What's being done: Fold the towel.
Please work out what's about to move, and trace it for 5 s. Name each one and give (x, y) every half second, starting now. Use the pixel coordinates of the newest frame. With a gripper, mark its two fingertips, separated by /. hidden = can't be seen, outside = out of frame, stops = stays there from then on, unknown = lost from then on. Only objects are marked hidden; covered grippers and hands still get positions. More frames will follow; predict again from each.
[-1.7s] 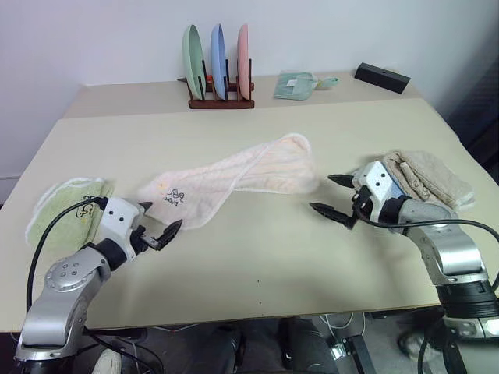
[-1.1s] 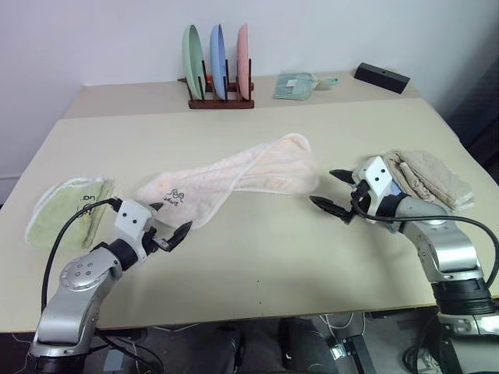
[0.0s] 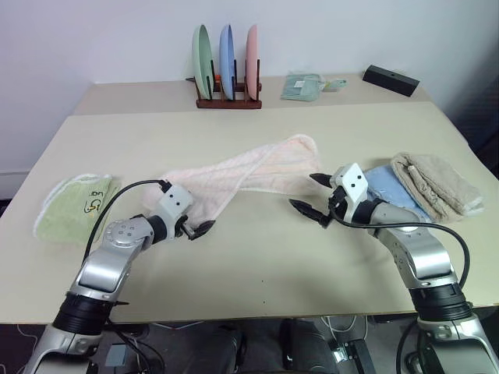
pink towel: (238, 179) (232, 184) (217, 205) (213, 208) (211, 210) (206, 167) (210, 139) (227, 203) (228, 208) (224, 202) (223, 200)
left gripper: (192, 202)/(216, 220) (196, 221)/(209, 231) (179, 260)/(186, 266) (163, 257)/(171, 262) (154, 254)/(162, 258) (124, 178)/(132, 181) (102, 136)/(110, 139) (137, 236)/(145, 241) (136, 212)/(146, 216) (130, 194)/(149, 203) (123, 182)/(152, 197)
right gripper: (309, 175)/(288, 199) (307, 172)/(287, 197) (308, 165)/(290, 191) (296, 156)/(292, 186) (289, 156)/(292, 177) (303, 115)/(307, 122) (329, 107)/(332, 115) (333, 202)/(335, 207) (325, 181)/(327, 187) (318, 157)/(317, 173) (332, 151)/(320, 177)

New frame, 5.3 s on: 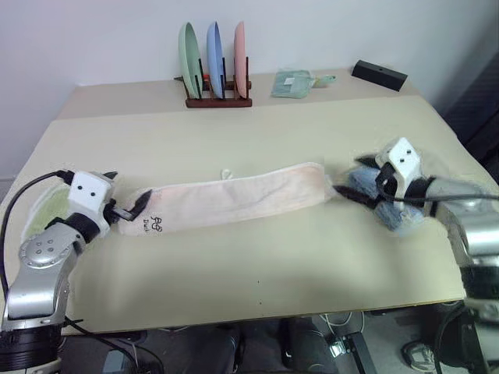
left gripper: (119, 172)/(152, 189) (219, 200)/(239, 231) (217, 205)/(238, 234) (217, 206)/(238, 235) (216, 208)/(237, 237) (215, 210)/(236, 239) (207, 211)/(229, 238) (202, 220)/(226, 243) (182, 225)/(211, 242) (169, 219)/(176, 218) (161, 216)/(162, 213)
right gripper: (354, 159)/(332, 186) (305, 199)/(309, 205) (314, 188)/(318, 193) (310, 186)/(312, 191) (286, 193)/(286, 200) (263, 200)/(260, 208) (267, 191)/(259, 223) (253, 188)/(254, 192) (256, 179)/(249, 191) (254, 160)/(241, 191) (255, 157)/(239, 192)

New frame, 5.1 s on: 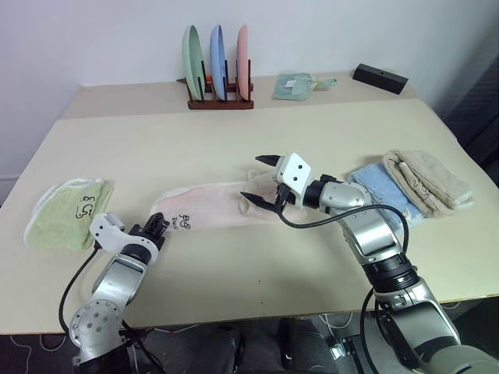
pink towel: (231, 201) (182, 196) (211, 203) (211, 202) (209, 203) (208, 206) (211, 207) (218, 205) (191, 206) (114, 209) (48, 214)
left gripper: (160, 216)/(161, 213) (114, 161)/(116, 158) (242, 203)/(249, 205) (219, 195)/(235, 207) (194, 186)/(208, 193) (191, 195)/(200, 198) (196, 207)/(204, 208) (201, 214)/(208, 210) (174, 218)/(179, 212) (107, 221)/(109, 216) (49, 224)/(49, 216)
right gripper: (255, 157)/(239, 192) (264, 156)/(249, 189) (279, 151)/(260, 182) (277, 158)/(263, 180) (239, 182)/(235, 191) (221, 204)/(221, 207) (232, 200)/(229, 215) (245, 186)/(237, 218) (252, 181)/(244, 219) (253, 178)/(244, 216) (253, 176)/(246, 213)

